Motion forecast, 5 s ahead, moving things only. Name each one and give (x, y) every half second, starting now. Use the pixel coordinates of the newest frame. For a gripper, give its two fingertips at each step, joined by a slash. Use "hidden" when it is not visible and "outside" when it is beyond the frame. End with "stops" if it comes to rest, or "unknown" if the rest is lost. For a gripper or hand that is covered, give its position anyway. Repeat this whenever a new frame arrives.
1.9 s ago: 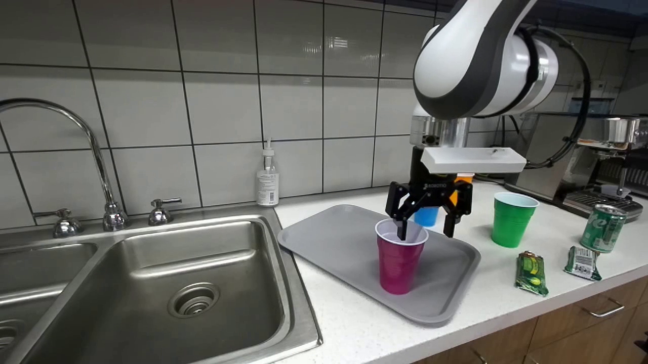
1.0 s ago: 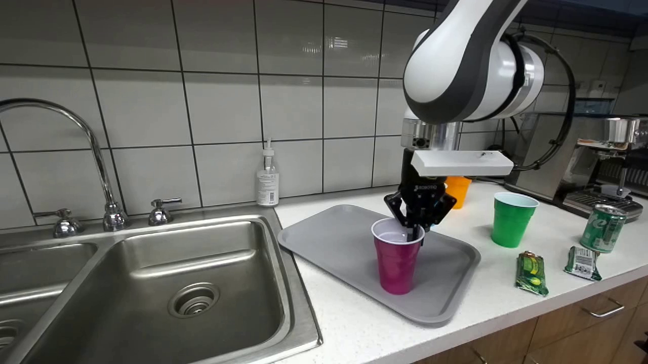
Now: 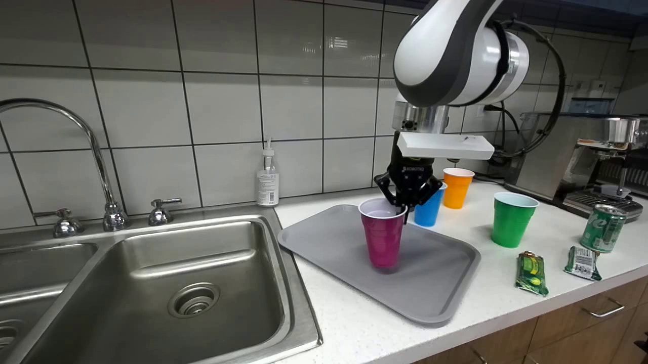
magenta plastic cup: (383, 233) (375, 220) (372, 206) (365, 195) (361, 189) (362, 186) (365, 185) (368, 184) (372, 187) stops
gripper: (402, 222)/(400, 222) (394, 212)/(393, 212) (389, 200)/(388, 200) (380, 190)/(379, 190) (375, 184)/(374, 184) (374, 181)/(373, 181) (378, 178)/(377, 178) (382, 180)/(381, 180) (386, 183)/(385, 183) (386, 183)/(385, 183) (391, 183)/(380, 182)

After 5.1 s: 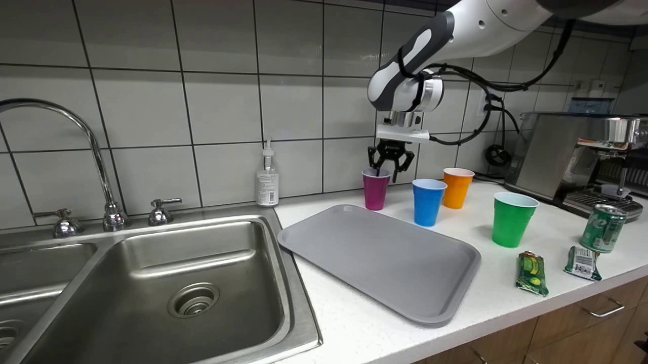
gripper: (393, 182)/(378, 180) (399, 176)/(372, 173) (398, 173)/(371, 170) (396, 169)/(369, 167) (396, 170)/(368, 167) (398, 172)/(368, 170) (406, 178)/(375, 177) (417, 185)/(385, 186) (431, 188)/(398, 189) (448, 192)/(413, 195) (477, 190)/(442, 195)

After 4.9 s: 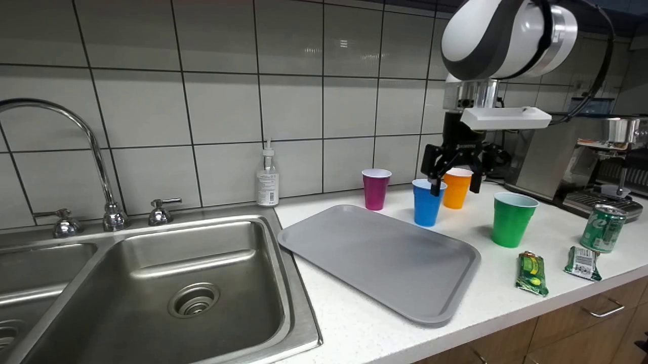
green plastic cup: (512, 218) (512, 218) (512, 218) (512, 218) (512, 218) (511, 217) (511, 216) (508, 210) (491, 210) (465, 213) (438, 216)
gripper: (472, 191)/(437, 196) (506, 187)/(470, 191) (520, 191)/(484, 195) (515, 197)/(480, 202) (508, 201)/(478, 205) (498, 207)/(486, 209) (497, 206)/(495, 206) (494, 199)/(492, 199) (476, 199)/(475, 199) (451, 202)/(449, 202) (425, 206)/(423, 206)

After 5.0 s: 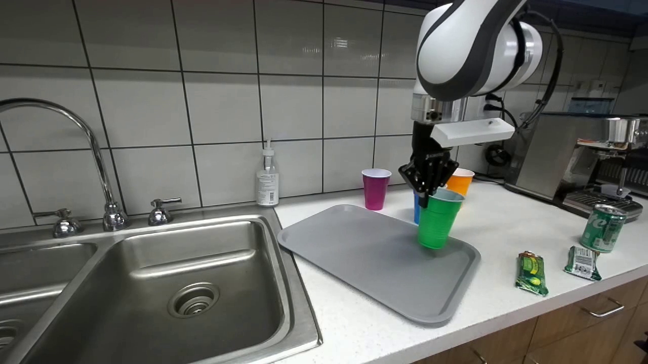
green plastic cup: (438, 216) (405, 222) (375, 219) (355, 215) (347, 213) stops
gripper: (425, 206)/(423, 206) (392, 211)/(391, 211) (362, 209)/(361, 209) (340, 205)/(339, 206) (332, 203)/(329, 204) (340, 201)/(320, 207) (343, 192)/(314, 199) (345, 180)/(316, 187) (360, 171)/(329, 177) (385, 168)/(354, 173) (416, 170)/(384, 176)

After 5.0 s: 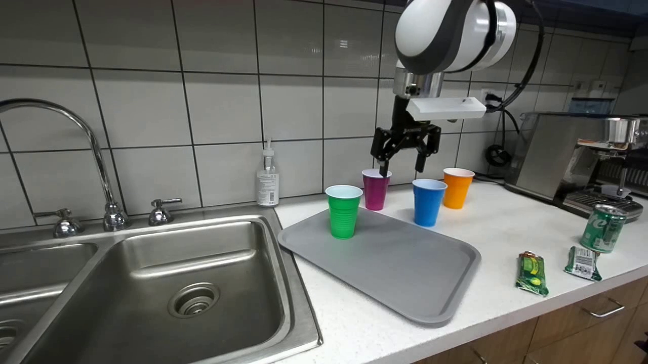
gripper: (416, 170)/(384, 176) (449, 172)/(416, 178) (478, 181)/(440, 184) (503, 198)/(460, 199) (533, 215)/(485, 214) (549, 228)/(500, 225) (551, 246)/(503, 240) (552, 265)/(502, 256) (561, 276)/(509, 264) (561, 281)/(515, 268) (542, 277)/(522, 271)

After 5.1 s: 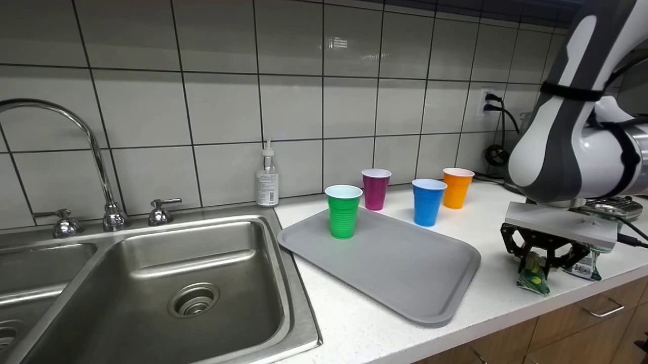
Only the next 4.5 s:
green and yellow snack bar: (534, 273) (525, 258) (516, 244) (494, 236) (472, 229) (452, 223) (441, 223) (425, 224) (407, 225) (401, 226)
gripper: (542, 277)/(522, 271) (539, 263)/(520, 259) (522, 244)/(503, 241) (492, 229)/(475, 228) (472, 223)/(455, 222) (454, 224)/(438, 224) (444, 222)/(429, 223) (423, 222)/(410, 224) (407, 223)/(395, 224) (400, 223)/(388, 225)

